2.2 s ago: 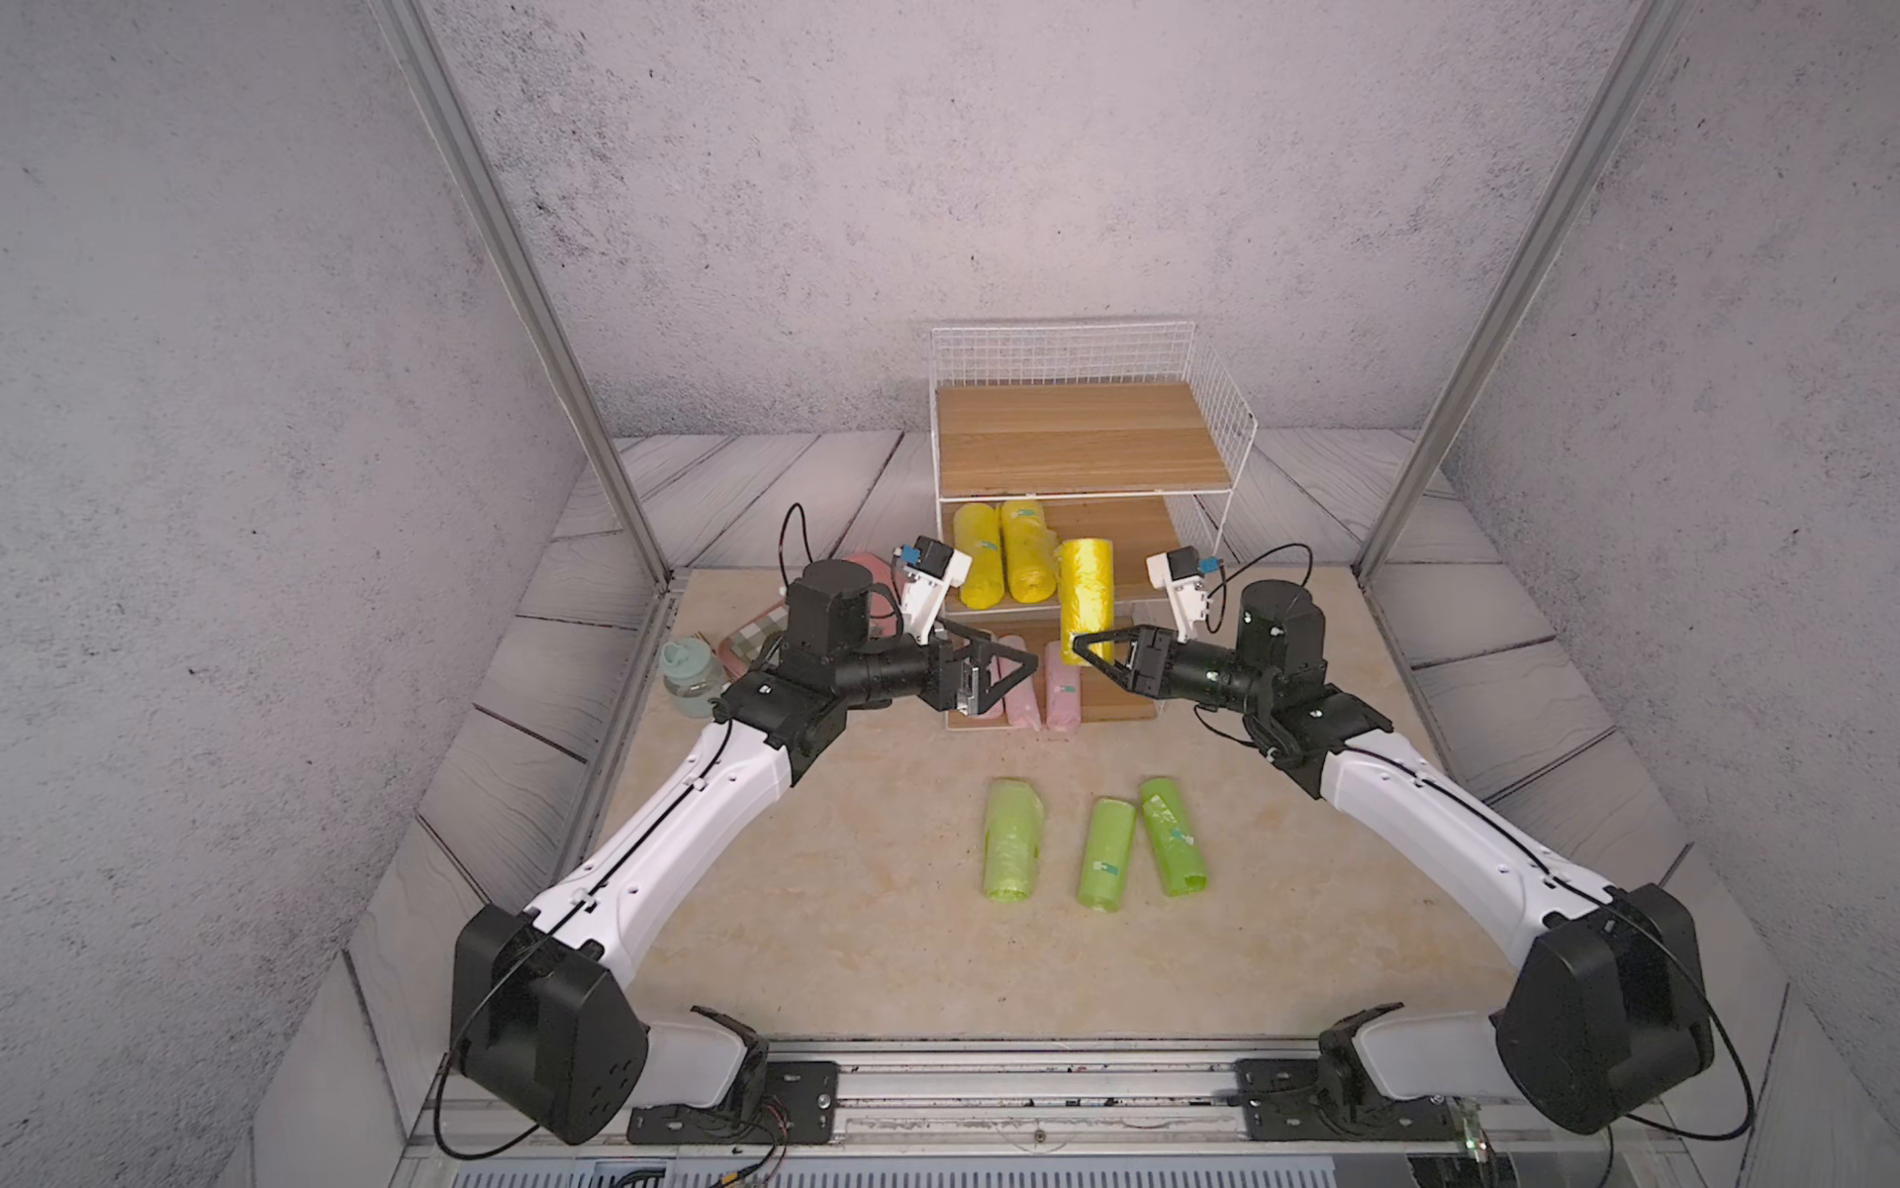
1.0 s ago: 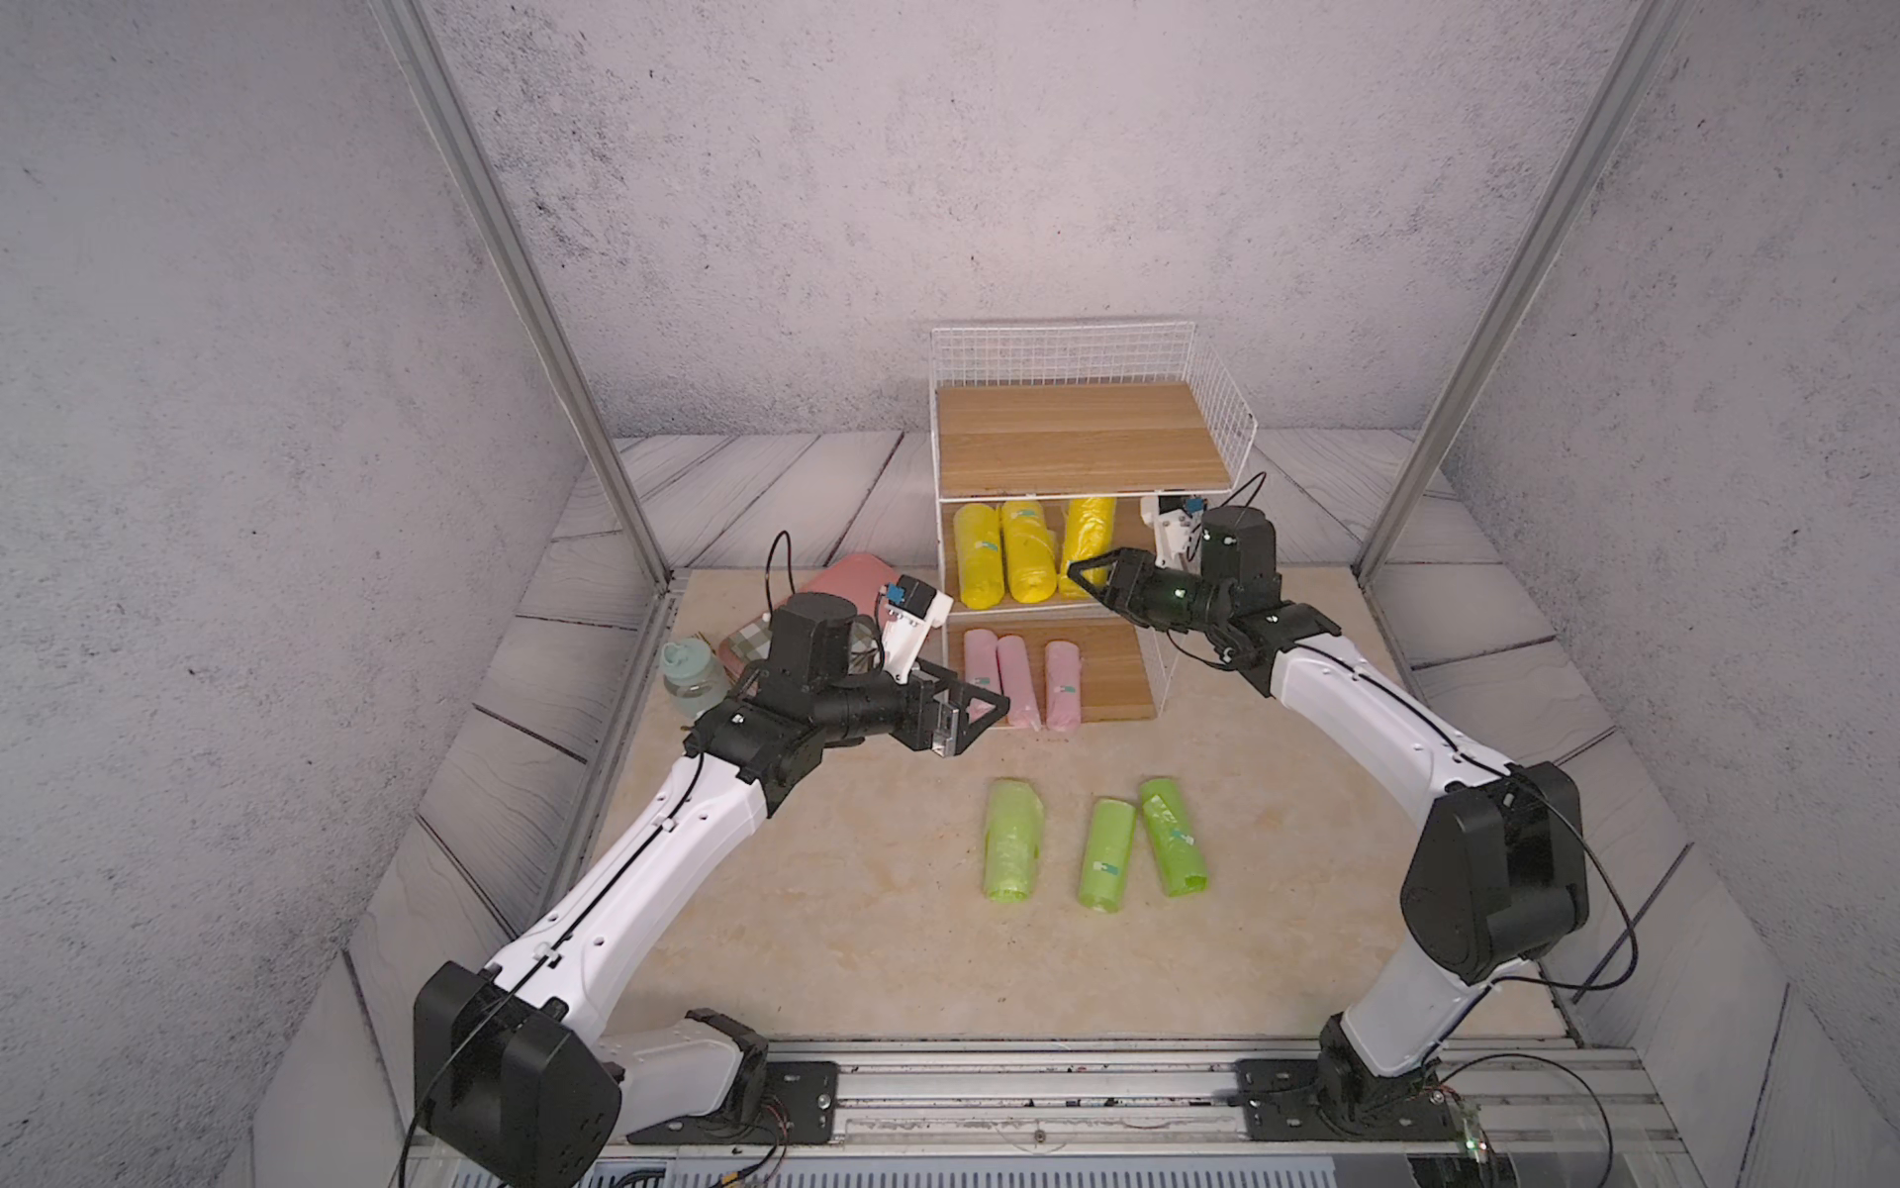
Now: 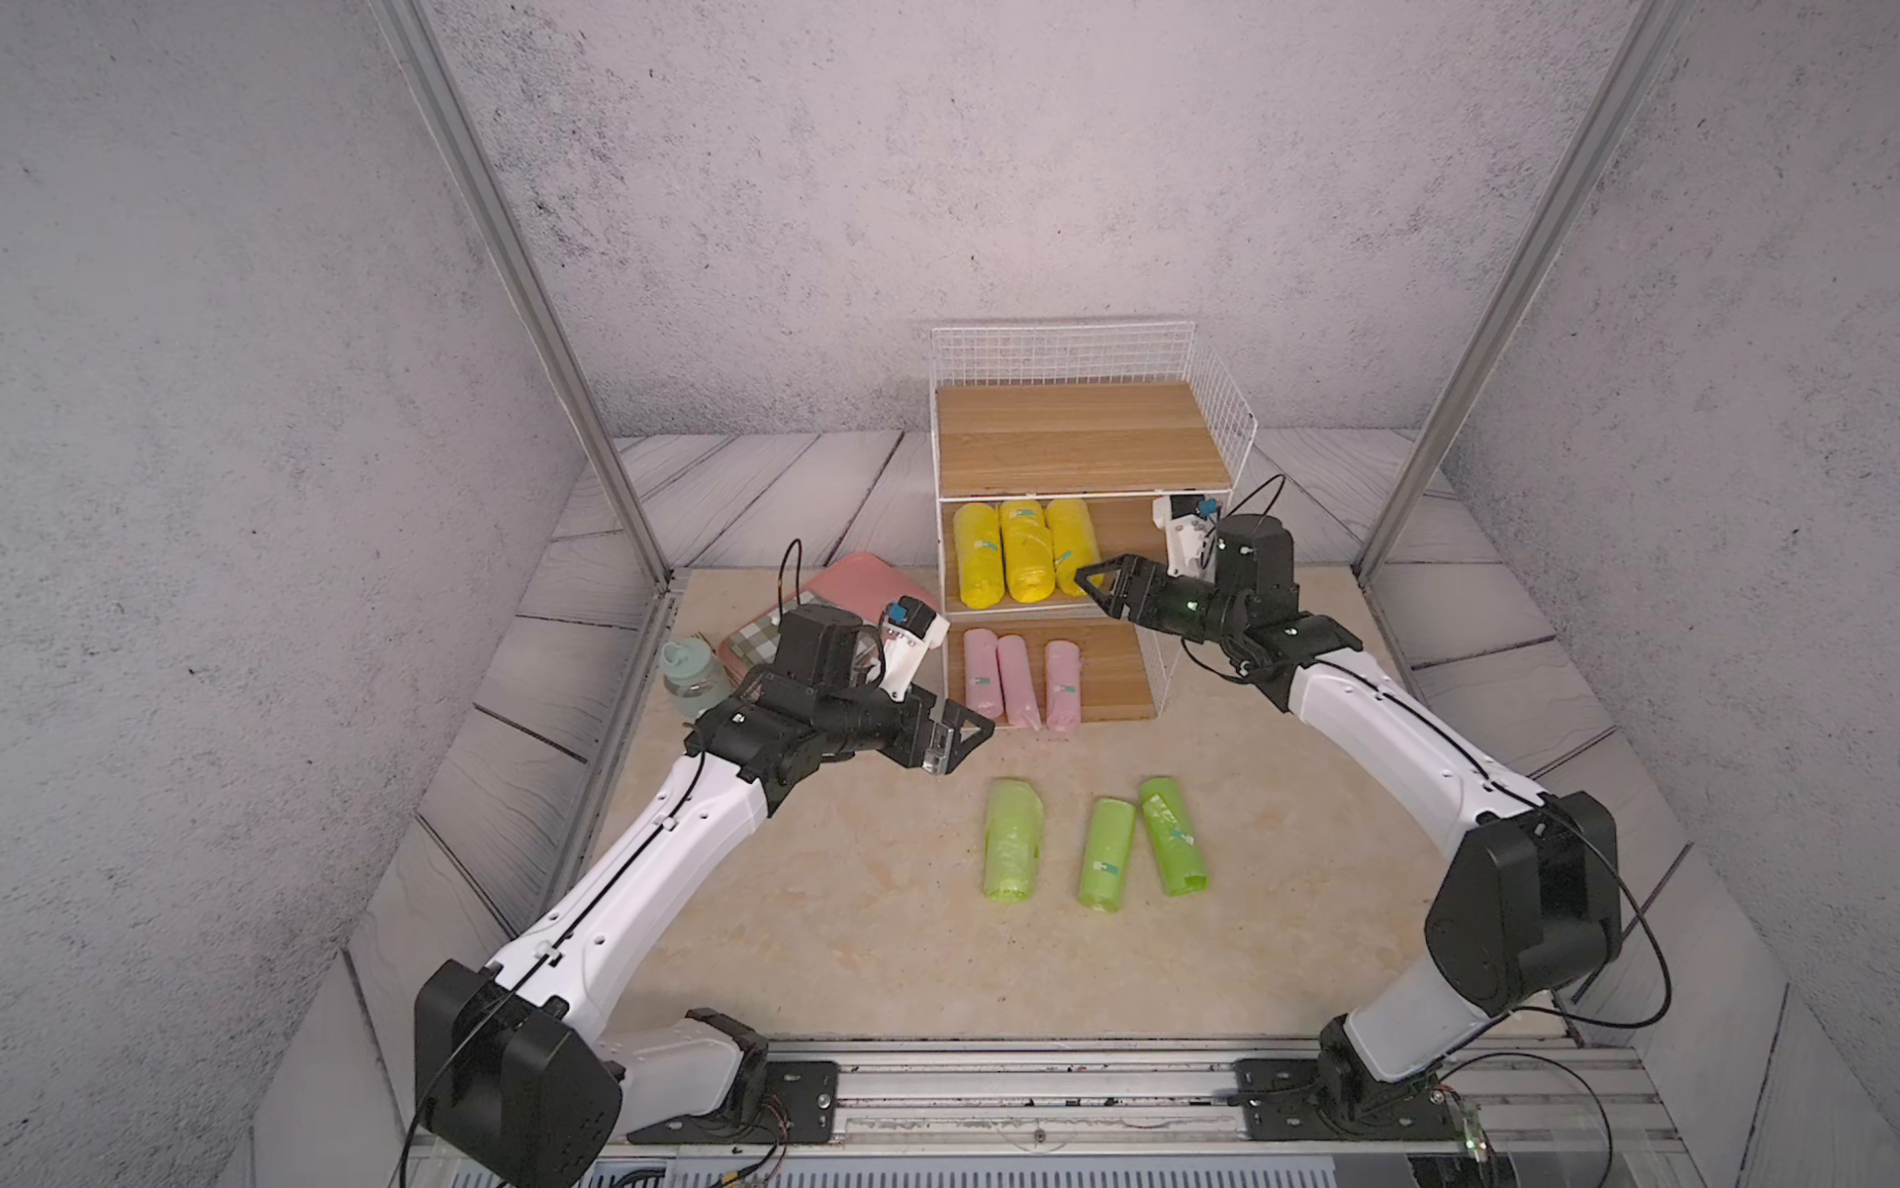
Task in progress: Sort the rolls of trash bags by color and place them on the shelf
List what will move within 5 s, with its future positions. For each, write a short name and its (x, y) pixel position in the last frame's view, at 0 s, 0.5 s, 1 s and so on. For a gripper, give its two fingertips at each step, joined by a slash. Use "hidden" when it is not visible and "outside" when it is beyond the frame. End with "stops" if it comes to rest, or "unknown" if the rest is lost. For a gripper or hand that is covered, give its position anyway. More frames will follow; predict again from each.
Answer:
pale green trash bag roll: (1012, 838) (1012, 838) (1012, 838) (1012, 838) (1012, 838) (1012, 838) (1008, 841) (1006, 846) (1036, 808) (1039, 748) (1044, 684)
robot's left gripper: (934, 701)/(991, 728) (940, 712)/(1001, 743) (964, 750)/(1027, 785) (965, 780)/(1034, 805) (978, 809)/(1047, 823) (987, 817)/(1044, 829) (993, 826)/(1027, 835) (995, 832)/(1025, 839) (1028, 788)/(1057, 795) (1031, 722)/(1055, 730) (1034, 650)/(1054, 660)
robot's right gripper: (1077, 575)/(1112, 586) (1096, 621)/(1138, 620) (1113, 681)/(1158, 662) (1122, 744)/(1170, 728) (1133, 777)/(1183, 766) (1141, 781)/(1194, 773) (1142, 790)/(1197, 783) (1145, 788)/(1199, 779) (1135, 787)/(1181, 771) (1123, 755)/(1156, 723) (1106, 726)/(1126, 694)

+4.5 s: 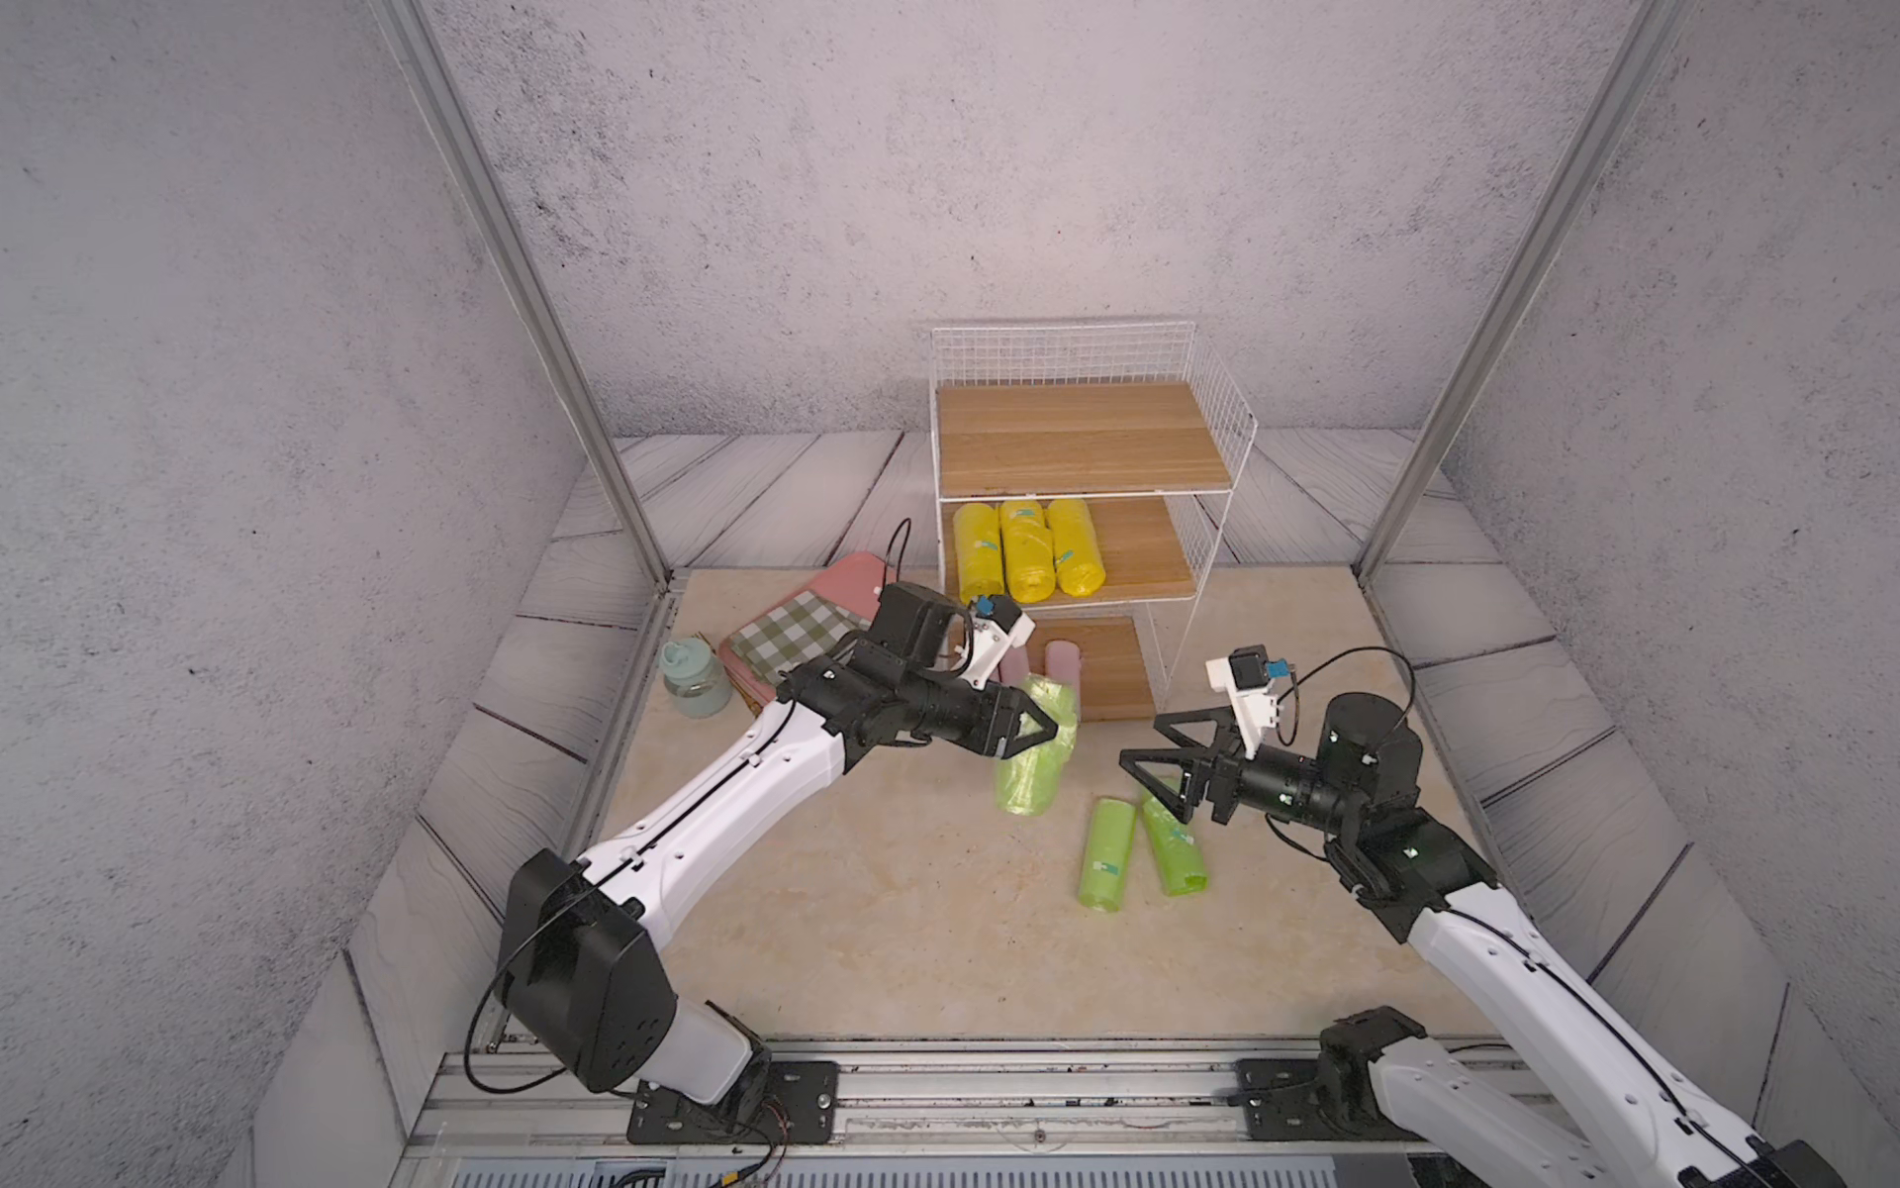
pale green trash bag roll: (1039, 748) (1044, 684) (1058, 660) (1069, 652) (1072, 650) (1081, 644) (1091, 606) (1075, 534) (1037, 435) (1005, 383) (994, 385)
robot's left gripper: (1031, 722)/(1055, 730) (1034, 650)/(1054, 660) (1057, 632)/(1073, 643) (1067, 624)/(1081, 634) (1068, 628)/(1081, 638) (1045, 621)/(1083, 647) (981, 590)/(1035, 617) (939, 603)/(998, 635) (908, 650)/(972, 681) (899, 669)/(964, 699) (896, 672)/(960, 703)
robot's right gripper: (1123, 755)/(1156, 723) (1106, 726)/(1126, 694) (1072, 711)/(1085, 681) (1059, 705)/(1066, 684) (1061, 698)/(1064, 690) (1071, 690)/(1077, 681) (1081, 669)/(1088, 658) (1069, 591)/(1077, 581) (1022, 474)/(1030, 470) (990, 423)/(997, 425) (983, 414)/(997, 419)

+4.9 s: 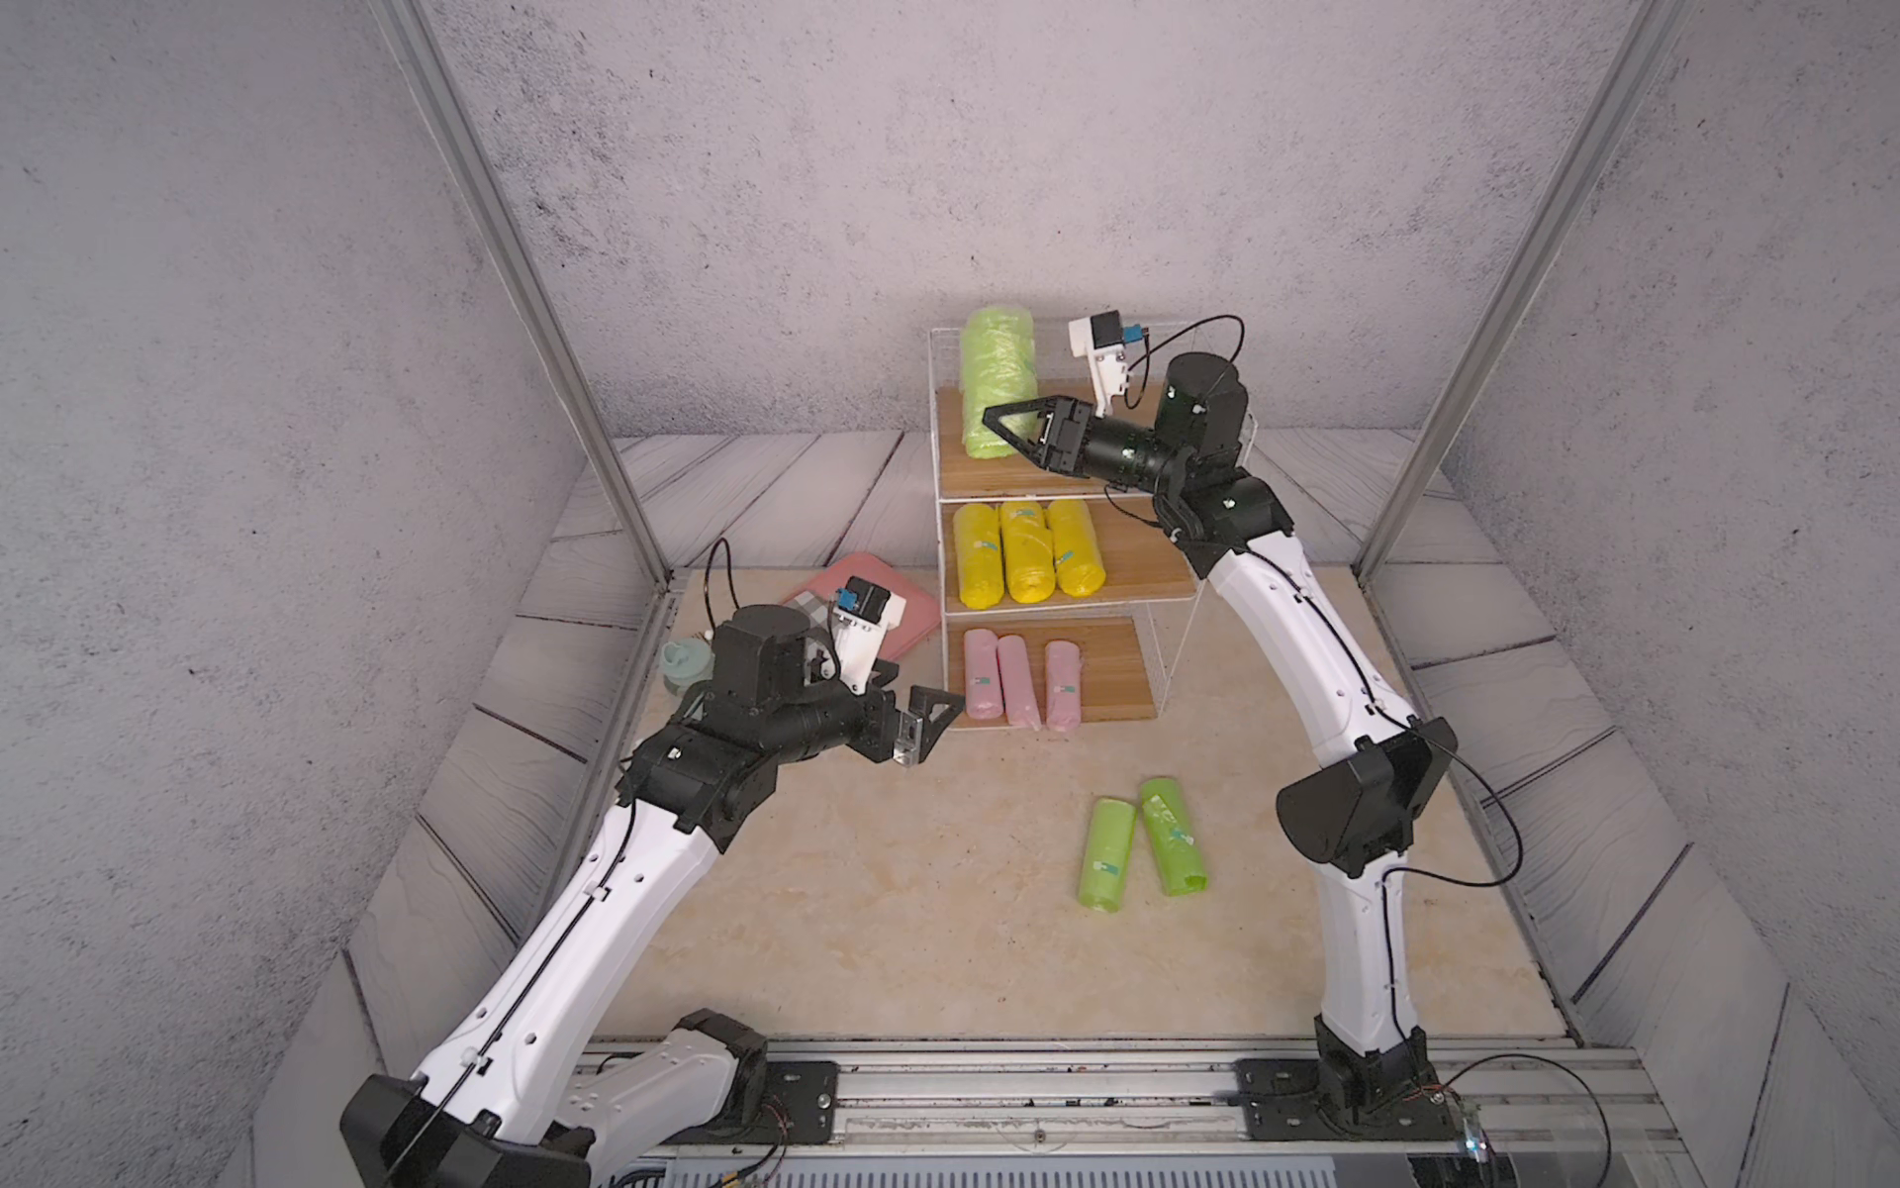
pale green trash bag roll: (997, 380) (981, 406) (974, 422) (978, 422) stops
robot's left gripper: (896, 671)/(961, 702) (894, 674)/(959, 705) (893, 674)/(958, 705) (894, 674)/(959, 706) (902, 675)/(963, 713) (912, 686)/(970, 728) (927, 703)/(981, 749) (955, 728)/(1004, 779) (968, 735)/(1016, 784) stops
robot's right gripper: (984, 414)/(997, 419) (982, 413)/(1001, 418) (996, 422)/(1026, 422) (1017, 476)/(1051, 467) (1058, 595)/(1104, 567) (1090, 660)/(1146, 635) (1131, 748)/(1194, 736) (1157, 823)/(1221, 822) (1153, 848)/(1206, 849) (1161, 855)/(1200, 857) (1166, 856)/(1190, 857)

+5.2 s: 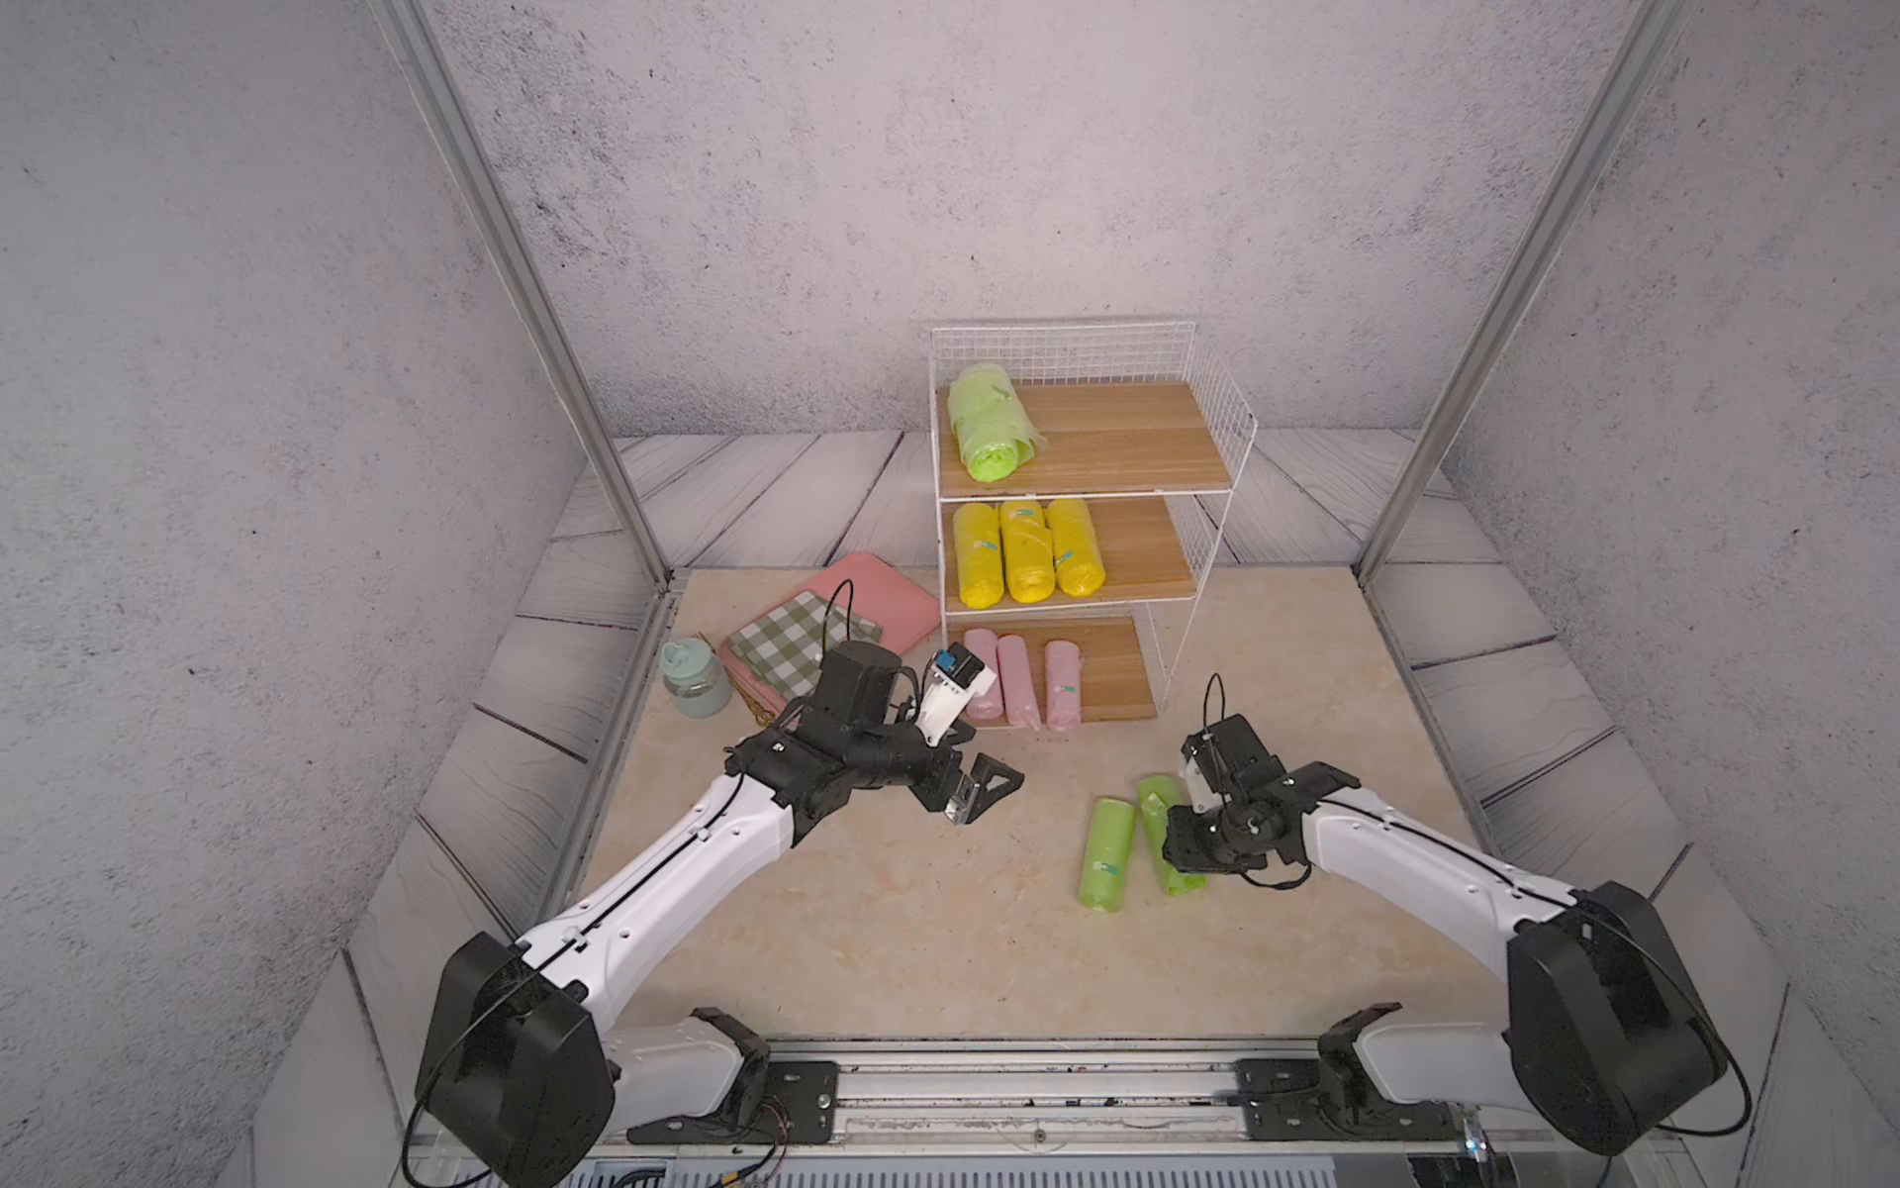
bright green trash bag roll: (1173, 832) (1161, 784) (1136, 690) (1112, 575) (1090, 484) (1065, 422) stops
robot's left gripper: (974, 734)/(1021, 781) (980, 722)/(1027, 770) (980, 692)/(1028, 745) (970, 658)/(1021, 709) (961, 649)/(1014, 695) (958, 648)/(1013, 693) (955, 648)/(1010, 693) (954, 648)/(1010, 693) (952, 648)/(1008, 692) (953, 657)/(1008, 701) (1002, 704)/(1053, 760)
robot's right gripper: (1167, 853)/(1190, 854) (1162, 809)/(1182, 805) (1141, 723)/(1156, 713) (1115, 610)/(1129, 599) (1092, 498)/(1107, 494) (1061, 439)/(1075, 441) (1054, 422)/(1075, 428) (1054, 418)/(1081, 426) (1054, 419)/(1091, 423) (1066, 423)/(1110, 421) (1109, 493)/(1155, 476)

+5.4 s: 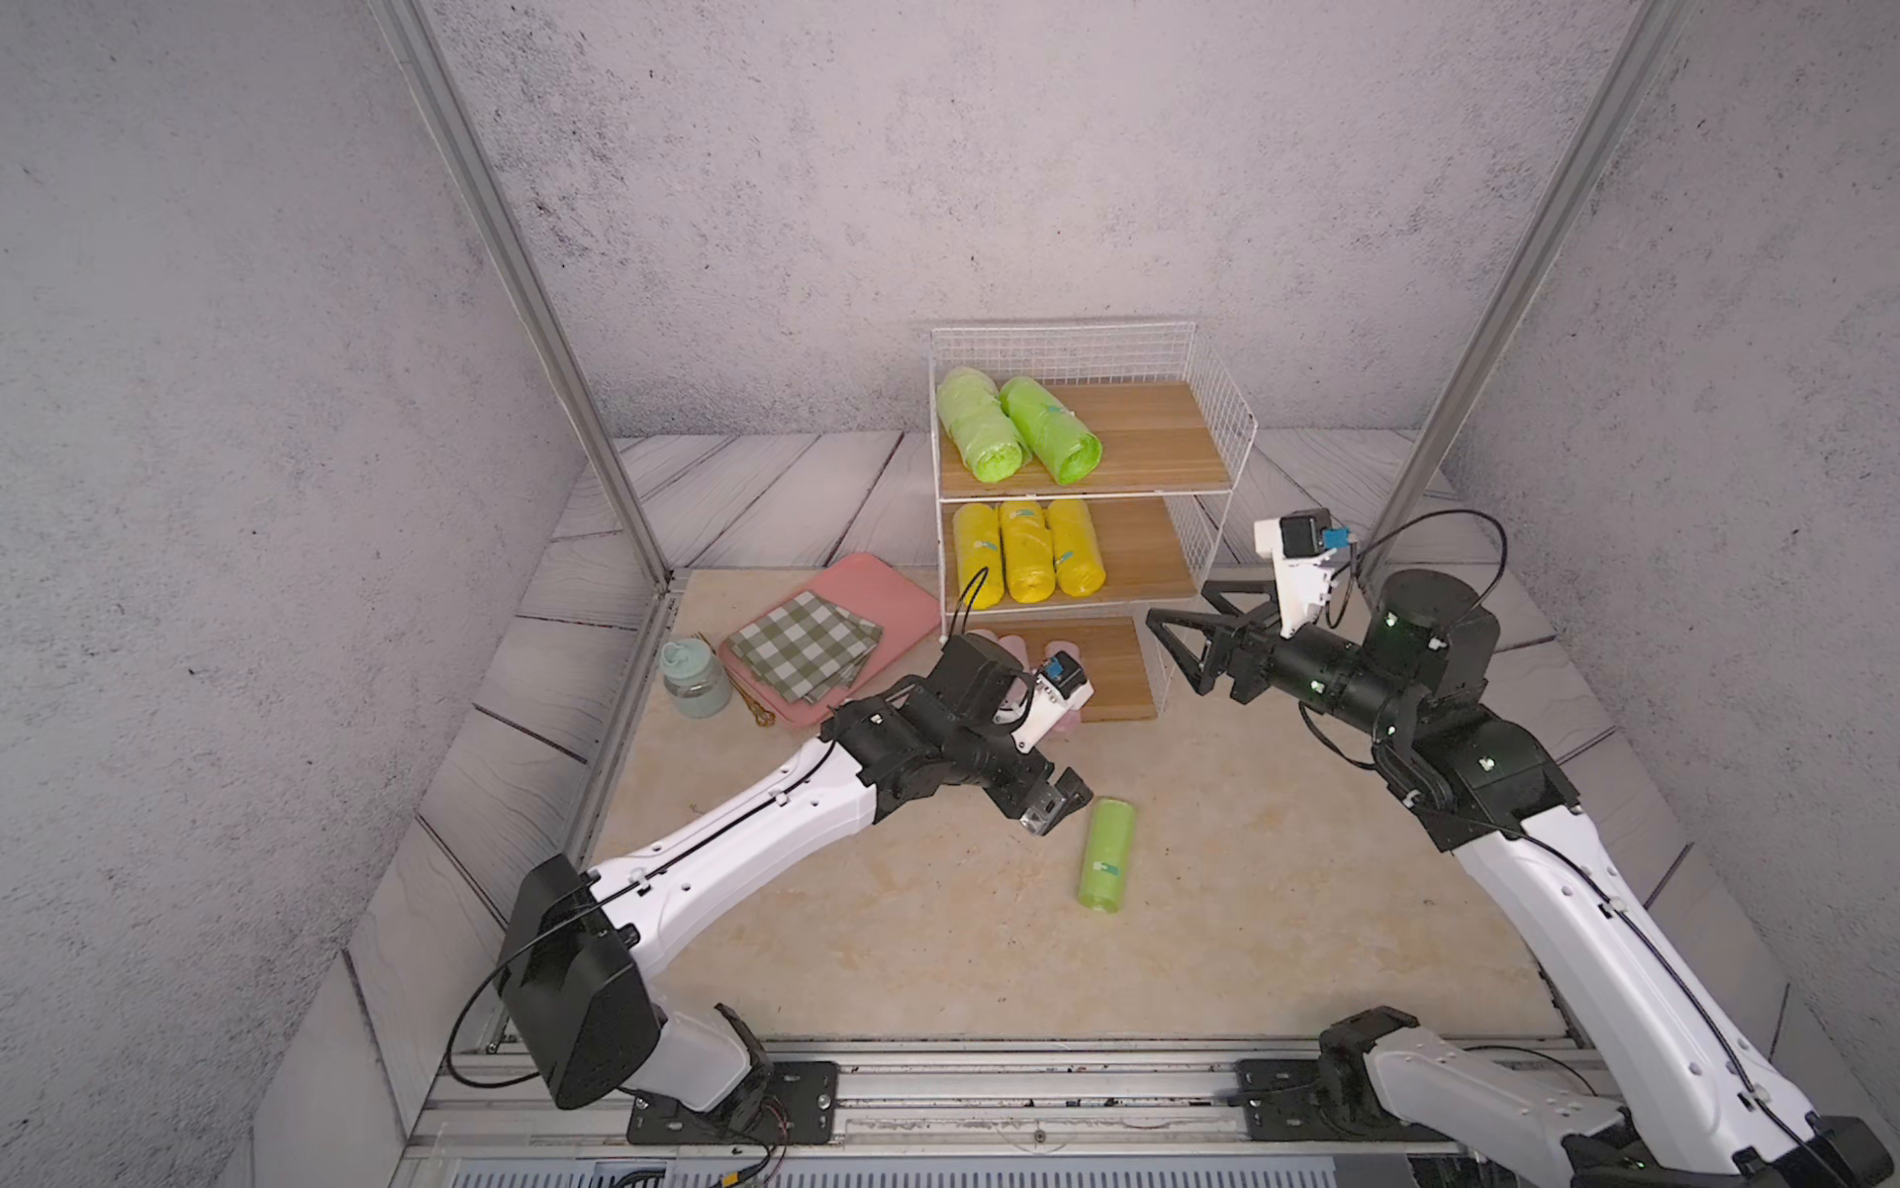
green trash bag roll: (1107, 852) (1107, 852) (1107, 852) (1107, 852) (1105, 855) (1097, 855) (1089, 830) (1080, 798) (1072, 766) (1080, 740) (1080, 718)
robot's left gripper: (1035, 741)/(1089, 799) (1051, 771)/(1111, 823) (1061, 792)/(1127, 831) (1072, 804)/(1135, 834) (1079, 823)/(1136, 849) (1090, 834)/(1123, 848) (1077, 834)/(1107, 845) (1086, 762)/(1113, 771) (1076, 735)/(1097, 747) (1082, 698)/(1098, 713) (1086, 681)/(1101, 697)
robot's right gripper: (1151, 614)/(1203, 588) (1180, 729)/(1250, 721) (1203, 799)/(1278, 807) (1210, 829)/(1285, 844) (1212, 845)/(1286, 865) (1209, 849)/(1280, 869) (1195, 844)/(1263, 861) (1165, 835)/(1220, 840) (1143, 815)/(1174, 798) (1134, 773)/(1151, 748) (1111, 760)/(1122, 729)

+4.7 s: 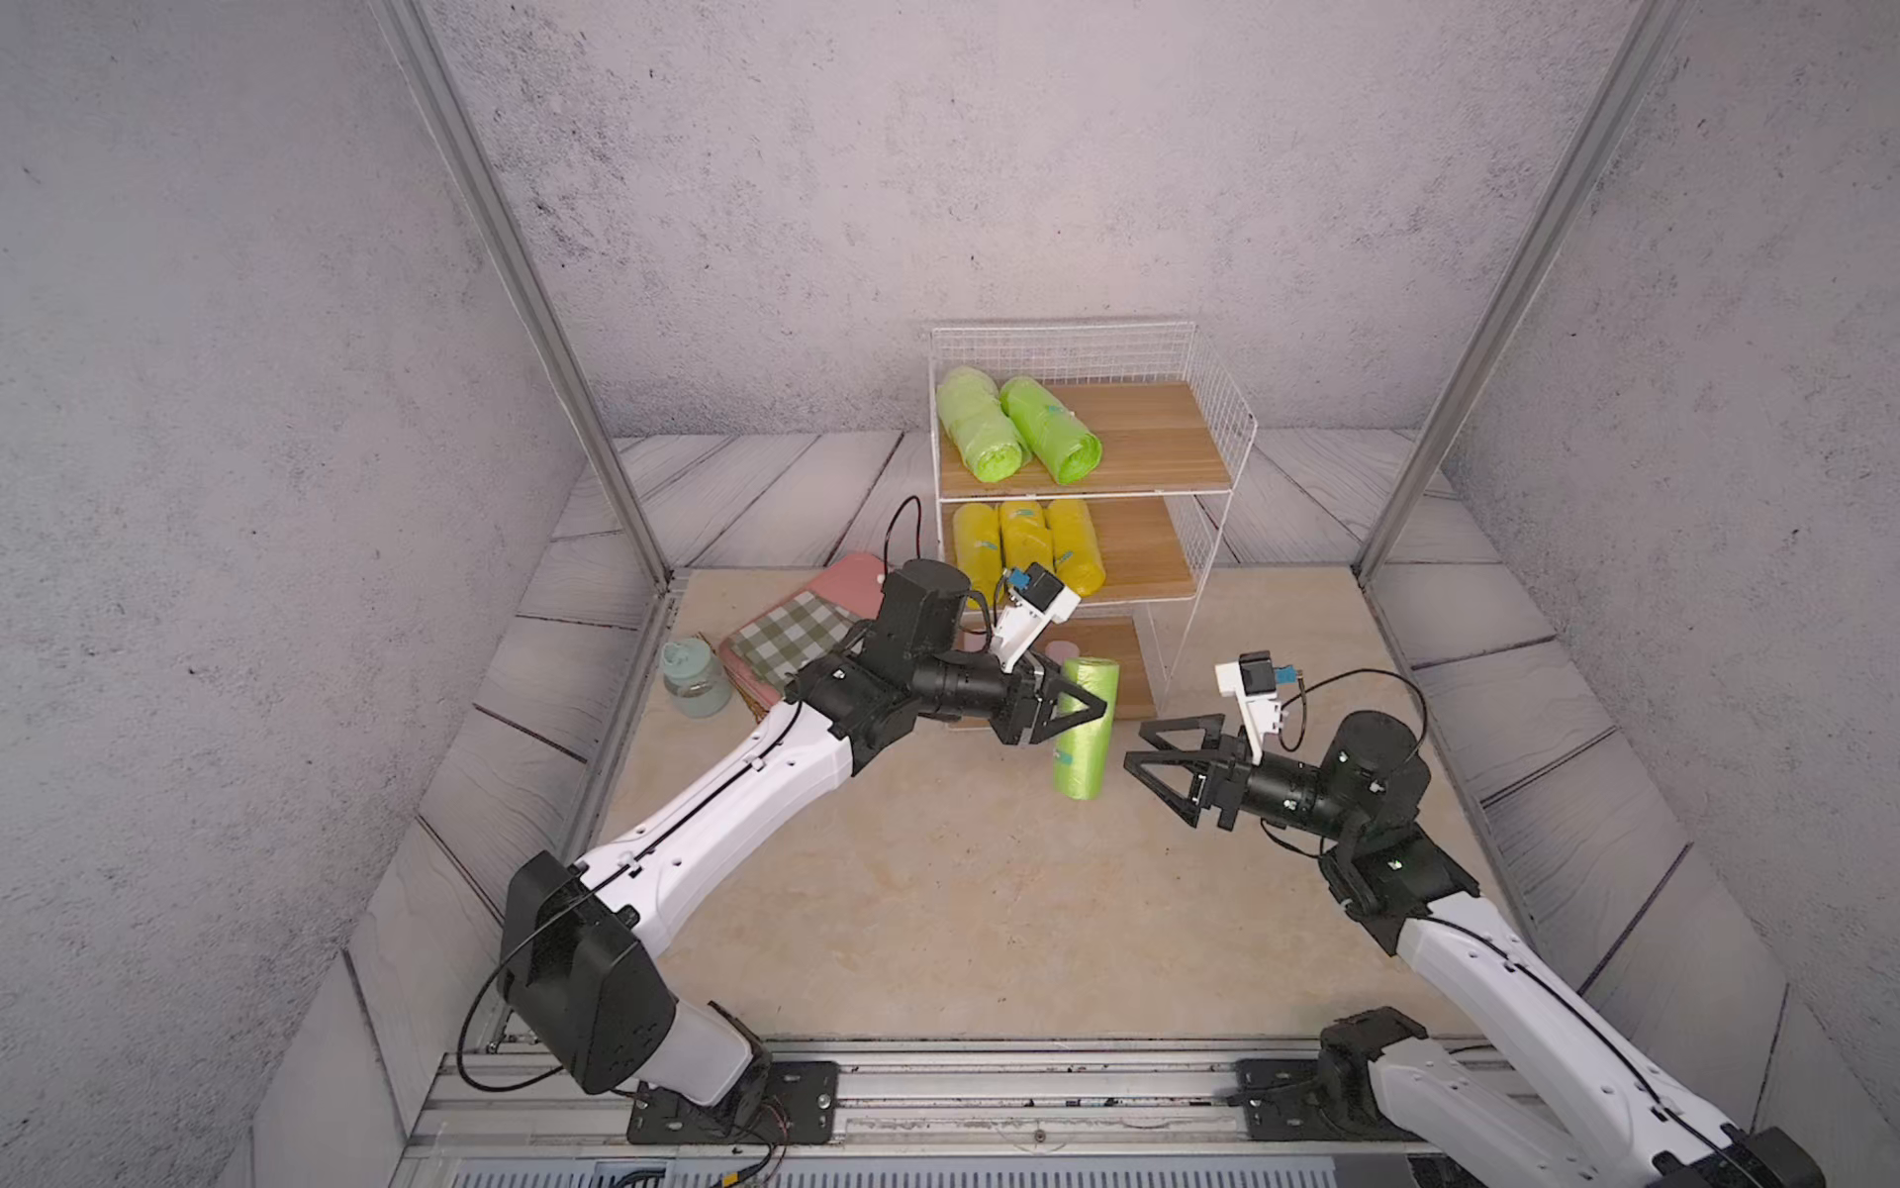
green trash bag roll: (1084, 728) (1078, 710) (1079, 703) (1081, 701) (1081, 698) (1093, 663) (1107, 620) (1135, 499) (1143, 436) (1143, 421) (1143, 419)
robot's left gripper: (1088, 691)/(1103, 706) (1083, 671)/(1097, 687) (1083, 661)/(1097, 677) (1085, 663)/(1098, 679) (1082, 663)/(1096, 679) (1037, 639)/(1083, 682) (988, 648)/(1042, 691) (975, 669)/(1029, 714) (967, 685)/(1022, 729) stops
robot's right gripper: (1126, 759)/(1140, 731) (1095, 763)/(1104, 731) (1080, 757)/(1086, 726) (1073, 743)/(1077, 725) (1073, 741)/(1077, 727) (1079, 731)/(1086, 715) (1101, 668)/(1109, 646) (1127, 537)/(1146, 521) (1129, 464)/(1155, 453) (1115, 451)/(1141, 442) (1110, 452)/(1142, 441)

